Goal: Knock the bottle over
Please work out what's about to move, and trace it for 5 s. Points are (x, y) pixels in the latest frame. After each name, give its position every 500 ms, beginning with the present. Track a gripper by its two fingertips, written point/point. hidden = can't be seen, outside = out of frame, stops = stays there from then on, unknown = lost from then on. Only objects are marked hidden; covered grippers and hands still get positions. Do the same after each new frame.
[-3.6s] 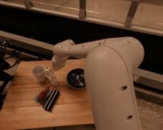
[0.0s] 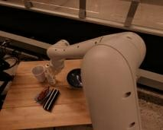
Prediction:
white plastic bottle: (50, 75) (50, 75) (50, 75) (50, 75) (50, 75) (50, 75) (50, 75) (51, 75) (50, 77) (47, 80) (44, 83)
robot's right gripper: (54, 74)/(57, 74) (60, 67)/(63, 67) (57, 62)/(60, 62) (45, 62)/(47, 62) (42, 65)/(43, 65) (43, 64)/(44, 64) (42, 63)/(44, 63) (45, 64)/(47, 64) (50, 68)/(51, 68) (48, 69)/(52, 69) (48, 70)/(52, 70)

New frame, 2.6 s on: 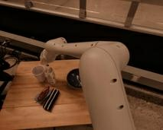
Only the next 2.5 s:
white plastic bottle: (50, 75) (50, 75) (51, 75) (49, 78) (46, 81) (44, 83)
robot's right gripper: (42, 64)/(43, 64) (42, 63)/(43, 63) (47, 65)/(48, 65) (50, 69)/(52, 69) (47, 69)/(53, 70) (48, 70)/(51, 70)

